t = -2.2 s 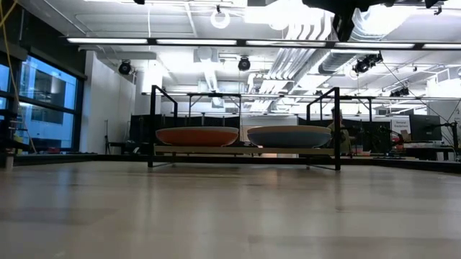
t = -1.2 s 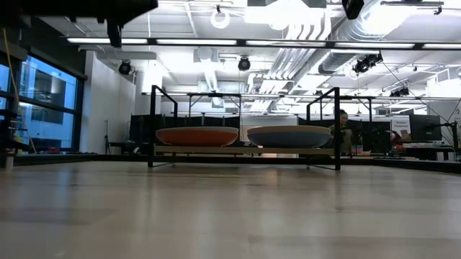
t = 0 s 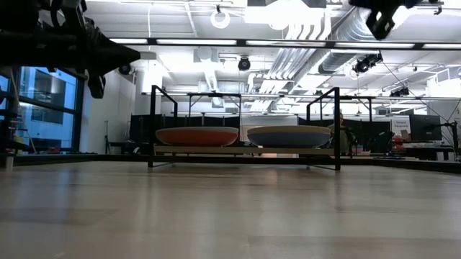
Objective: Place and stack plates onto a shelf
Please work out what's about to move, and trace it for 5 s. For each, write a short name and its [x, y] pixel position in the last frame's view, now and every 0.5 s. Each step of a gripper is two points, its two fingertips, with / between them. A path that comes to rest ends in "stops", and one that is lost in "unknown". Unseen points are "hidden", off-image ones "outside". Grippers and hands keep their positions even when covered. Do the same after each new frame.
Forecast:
robot's left gripper: [141, 55]/[141, 55] [141, 55]/[141, 55] [133, 72]/[133, 72] [125, 69]/[125, 69] [123, 62]/[123, 62] [123, 62]/[123, 62] [123, 61]/[123, 61] [109, 53]/[109, 53] stops
robot's right gripper: [351, 1]/[351, 1] [372, 37]/[372, 37] [372, 58]/[372, 58] stops

